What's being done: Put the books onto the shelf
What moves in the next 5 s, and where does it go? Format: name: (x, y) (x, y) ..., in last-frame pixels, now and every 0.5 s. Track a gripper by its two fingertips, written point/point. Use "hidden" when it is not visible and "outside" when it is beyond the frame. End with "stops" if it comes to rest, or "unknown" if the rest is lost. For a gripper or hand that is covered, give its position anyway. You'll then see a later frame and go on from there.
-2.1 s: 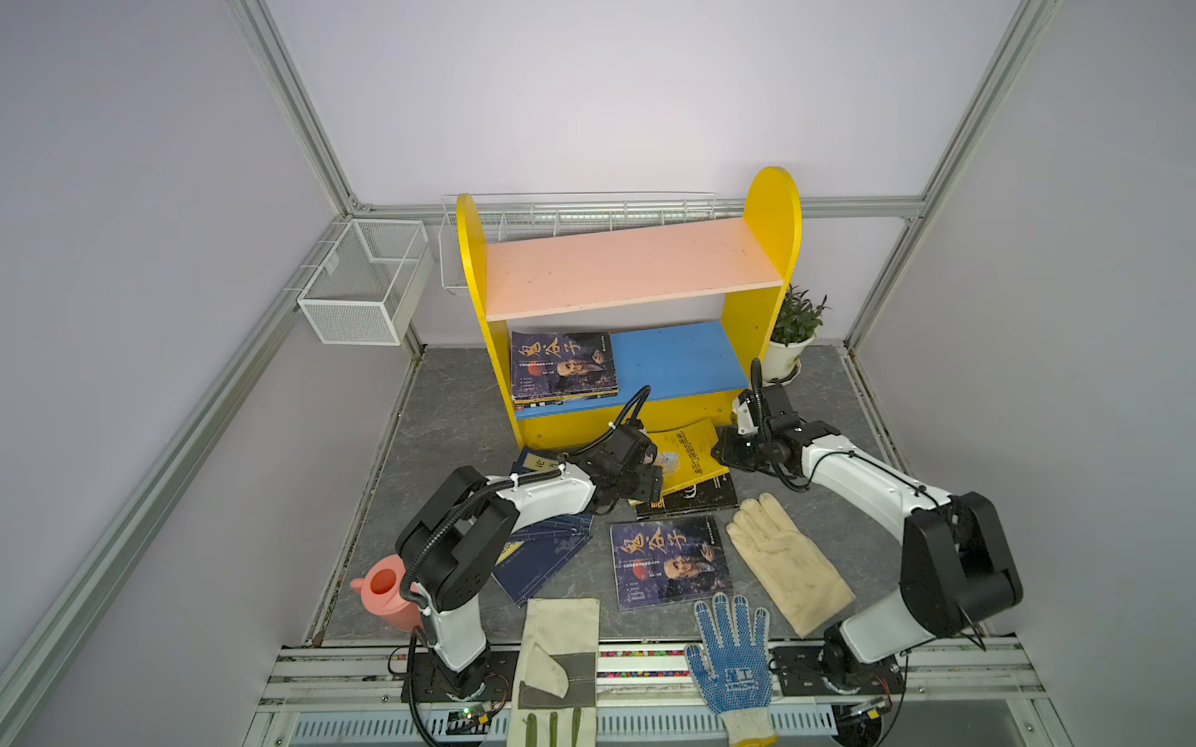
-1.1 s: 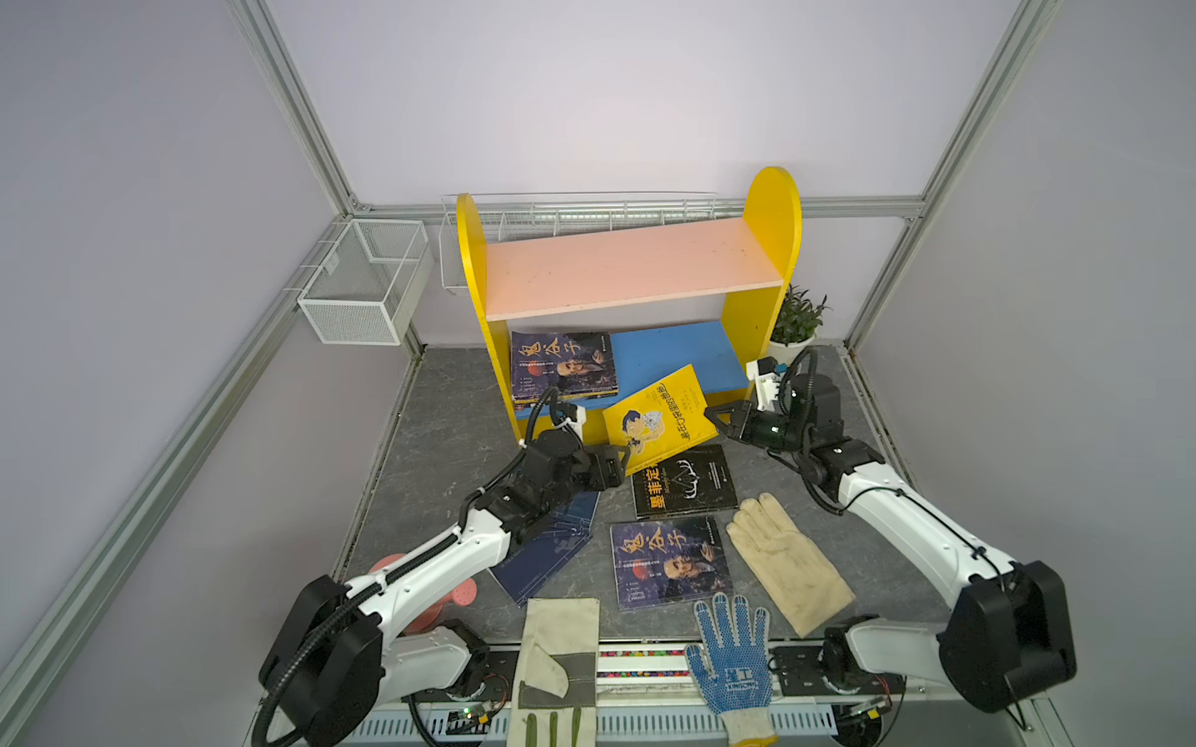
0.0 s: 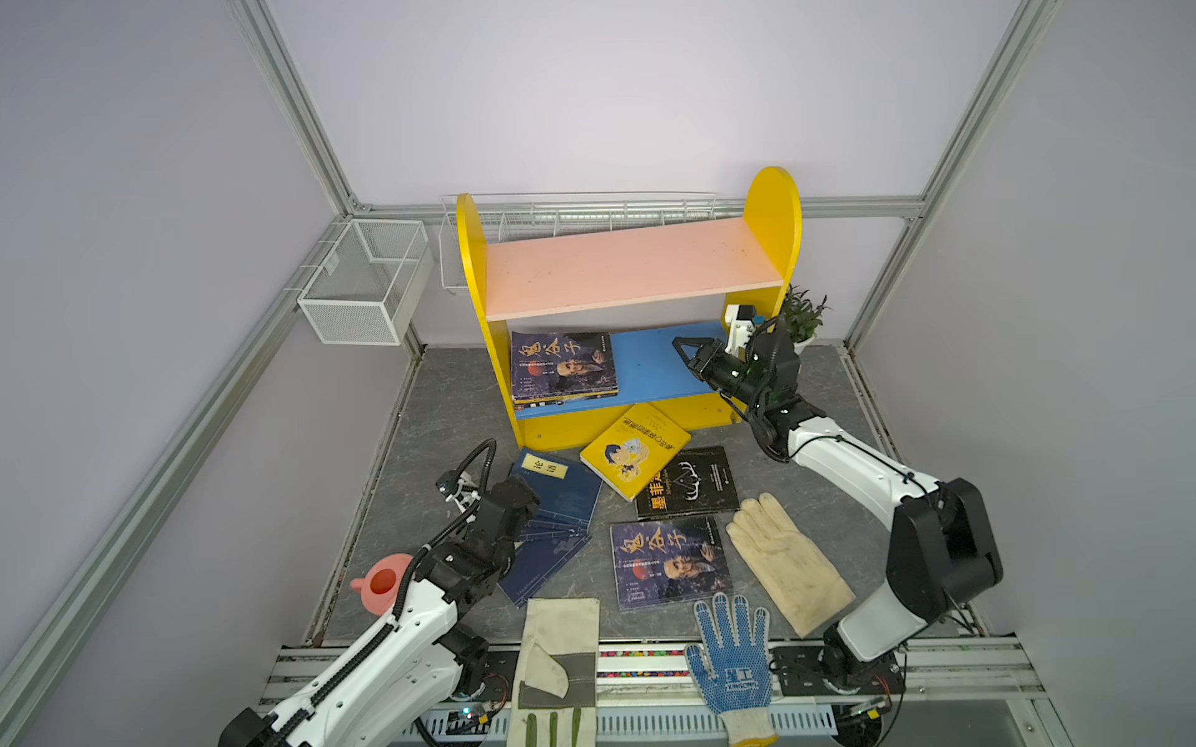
yellow book: (635, 450) (635, 450) (636, 450) (638, 450) (640, 450) (645, 444) (672, 440) (688, 427) (666, 369) (648, 358) (632, 356)
robot's left gripper: (486, 511)/(519, 479) (528, 498)/(567, 477) (554, 470)/(595, 455) (558, 457)/(600, 447) (586, 448)/(617, 445) (610, 459)/(625, 459) (606, 439)/(640, 437) (579, 432)/(618, 426) (594, 433)/(628, 425) (620, 427)/(648, 422) (625, 410)/(644, 404)
robot's right gripper: (674, 340)/(674, 341) (673, 417)/(688, 426) (666, 452)/(685, 463) (662, 448)/(680, 459) (657, 447)/(672, 457) (658, 451)/(665, 456) (690, 447)/(693, 450) (712, 439)/(715, 441) (675, 391)/(677, 393) (656, 373)/(658, 375) (643, 379)/(645, 381)

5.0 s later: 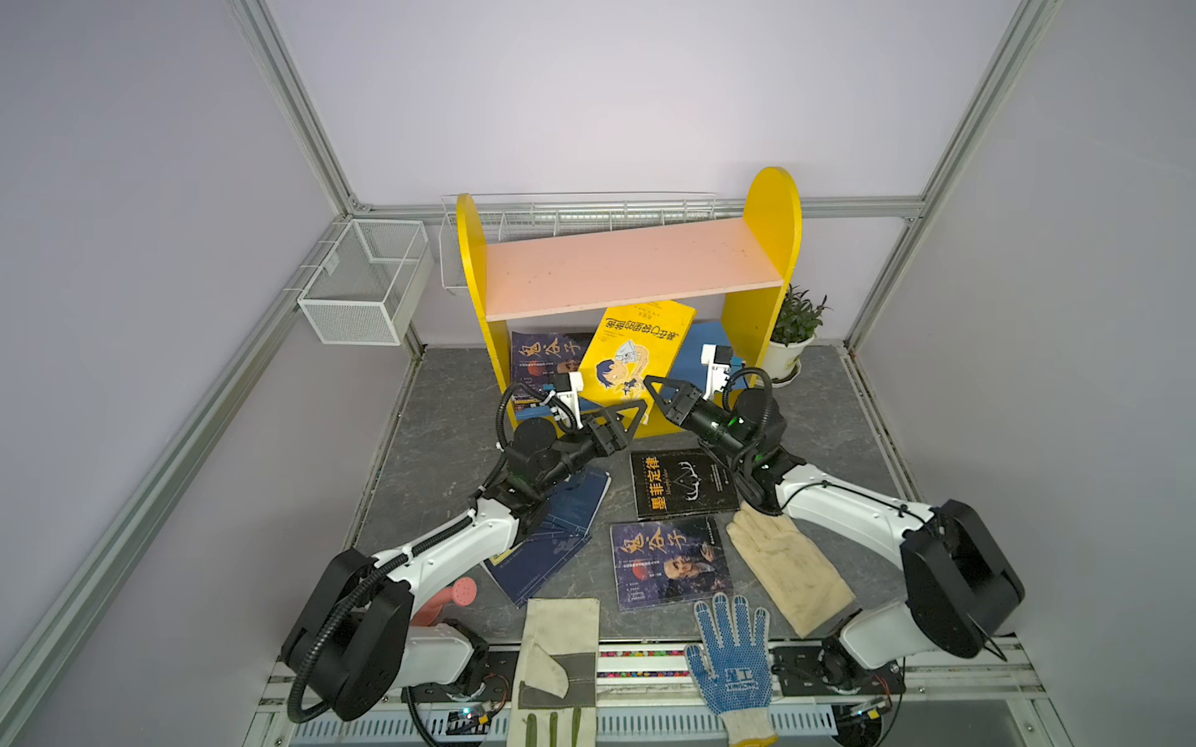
yellow book: (634, 355) (614, 370) (602, 427) (610, 448) (613, 443) (613, 407) (596, 376) (576, 362) (567, 357) stops
robot's left gripper: (624, 410)/(645, 405) (618, 408)/(620, 407) (582, 479)/(586, 480) (583, 492)/(587, 494) (582, 493)/(586, 494) (516, 467)/(557, 453) (464, 547)/(497, 504) stops
robot's right gripper: (645, 379)/(646, 380) (630, 387)/(633, 390) (680, 393)/(694, 398) (651, 439)/(662, 439) (653, 438)/(653, 438) (659, 413)/(661, 413) (629, 376)/(632, 377) (610, 359)/(612, 361) (598, 356)/(600, 358) (584, 358)/(600, 363) (588, 374)/(616, 371)

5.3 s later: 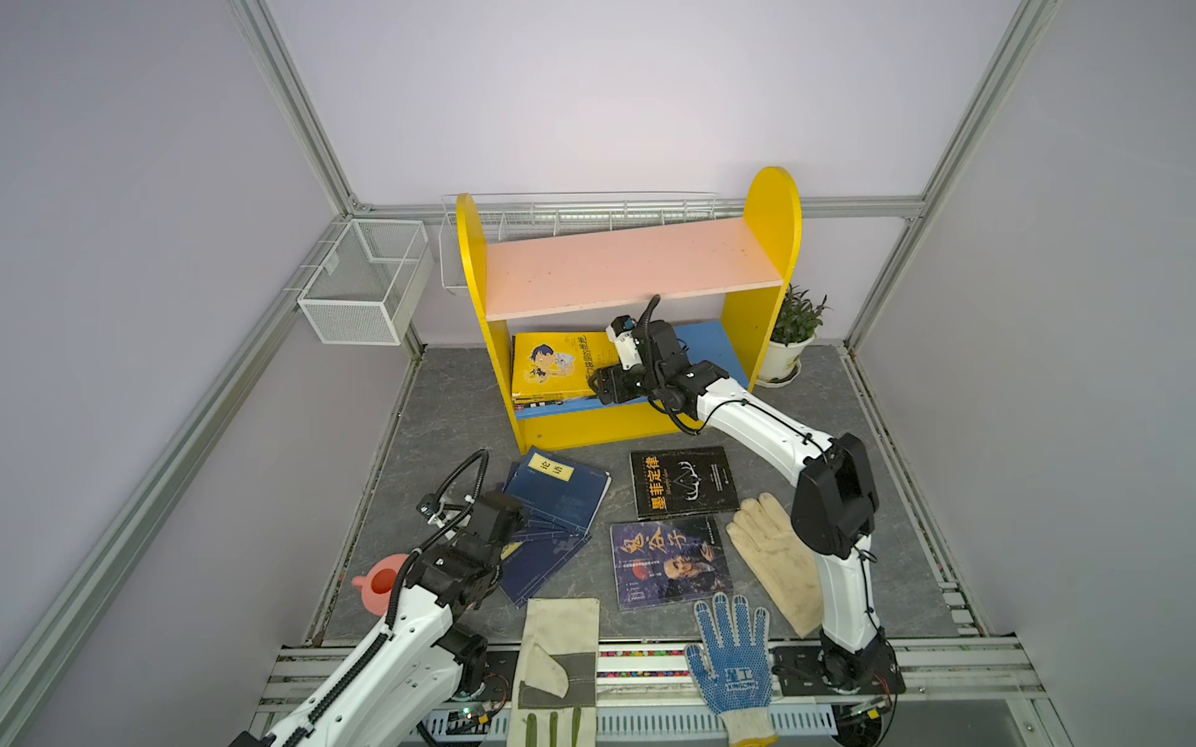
black book: (682, 482) (682, 482) (682, 482) (682, 482) (682, 482) (682, 482) (685, 482) (686, 482) (681, 480) (679, 474) (681, 456)
robot's left gripper: (468, 543)/(501, 501) (469, 543)/(501, 500) (469, 543)/(501, 500) (469, 543)/(501, 500) (469, 542)/(502, 500) (492, 522)/(531, 489) (599, 476)/(643, 475) (627, 484)/(664, 488) (634, 482)/(654, 485) stops
robot's right gripper: (590, 382)/(621, 373) (602, 388)/(632, 375) (598, 399)/(625, 385) (598, 393)/(617, 382) (598, 391)/(617, 381) (674, 420)/(703, 425) (719, 471)/(747, 483) (713, 484)/(739, 493) (705, 478)/(727, 487) (701, 454)/(717, 458) (716, 451)/(720, 452)

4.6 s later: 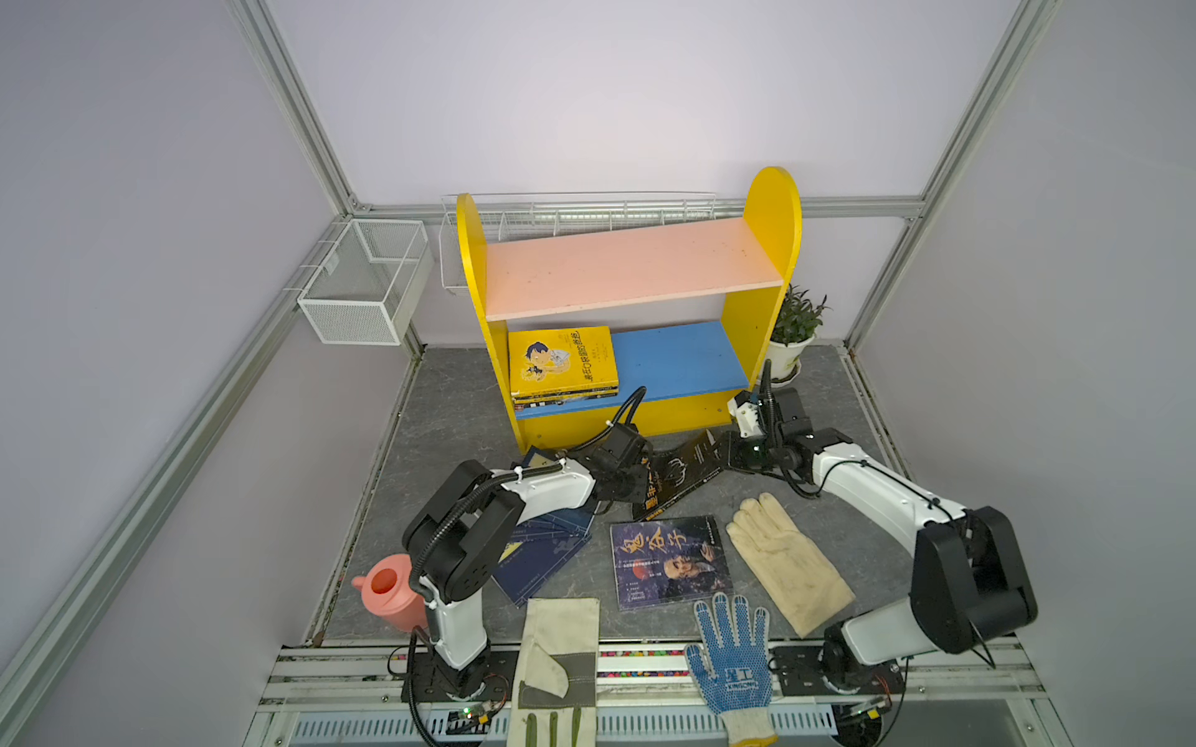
black book: (678, 472) (682, 452) (662, 413) (660, 383) (642, 385) (634, 396) (631, 398) (627, 399) (631, 395) (631, 379) (602, 355)
robot's left gripper: (640, 488)/(643, 488) (636, 470)/(655, 473) (607, 437)/(636, 440) (586, 442)/(622, 441) (606, 436)/(628, 437) (614, 438)/(618, 438) (608, 442)/(611, 442) (606, 444)/(610, 444) (601, 448)/(619, 447) (523, 463)/(556, 442) (474, 526)/(505, 490)
robot's right gripper: (705, 456)/(714, 458) (718, 440)/(723, 440) (718, 403)/(721, 402) (723, 378)/(725, 378) (701, 381)/(702, 381) (699, 385)/(709, 389) (689, 404)/(701, 408) (682, 402)/(684, 403) (685, 396)/(687, 397) (696, 377)/(698, 379) (659, 349)/(661, 351)

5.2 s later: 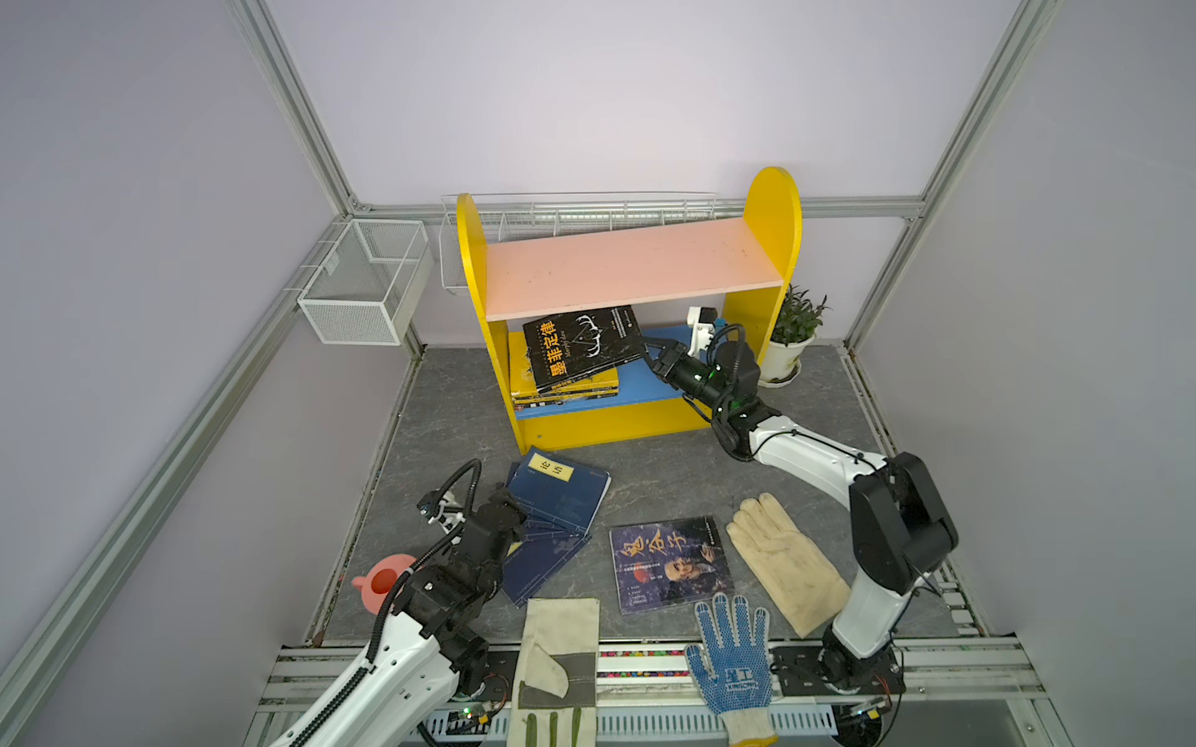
robot's left gripper: (474, 529)/(506, 493) (475, 529)/(508, 493) (475, 529)/(508, 493) (476, 528)/(508, 492) (476, 528)/(508, 493) (476, 529)/(509, 493) (476, 529)/(509, 493) (505, 509)/(546, 485) (579, 522)/(622, 532) (595, 538)/(633, 554) (604, 542)/(634, 556)
robot's right gripper: (636, 339)/(638, 341) (609, 348)/(611, 350) (604, 349)/(606, 352) (584, 362)/(599, 371) (584, 358)/(613, 362) (585, 373)/(616, 374) (598, 376)/(632, 369) (668, 418)/(701, 419) (717, 559)/(753, 560) (714, 581)/(744, 583) (697, 565)/(724, 561)

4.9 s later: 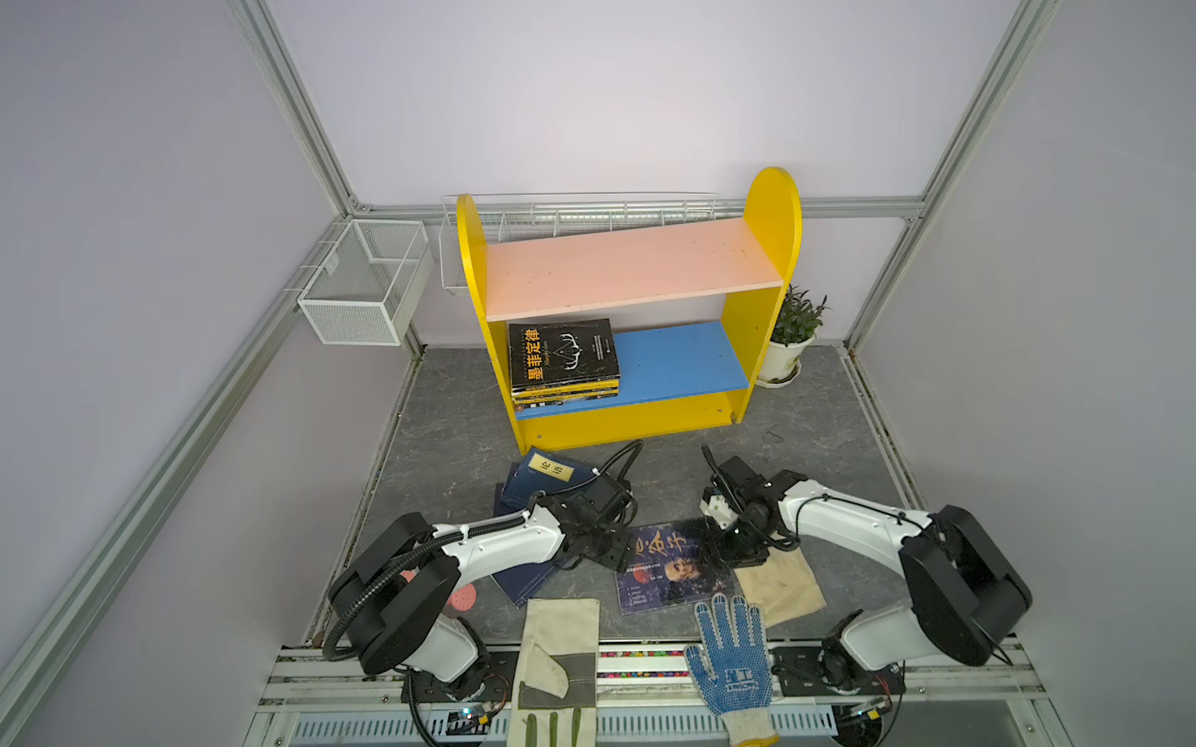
purple book with portrait: (673, 564) (665, 538) (669, 499) (668, 497) (668, 496) (670, 494) (672, 494) (675, 496) (677, 498) (676, 494) (670, 484)
robot's left gripper: (601, 542)/(632, 556) (620, 524)/(648, 538) (632, 479)/(667, 495) (615, 483)/(651, 496) (625, 498)/(638, 503) (631, 498)/(639, 501) (633, 497)/(656, 505) (605, 499)/(636, 509) (620, 511)/(638, 516) (631, 507)/(639, 510) (621, 505)/(632, 507)
robot's right gripper: (700, 569)/(728, 566) (687, 535)/(705, 532) (689, 476)/(711, 476) (698, 485)/(726, 487) (702, 498)/(728, 502) (696, 477)/(714, 481) (706, 477)/(729, 482) (716, 496)/(742, 503) (710, 495)/(735, 502) (701, 486)/(719, 495) (698, 467)/(703, 469)

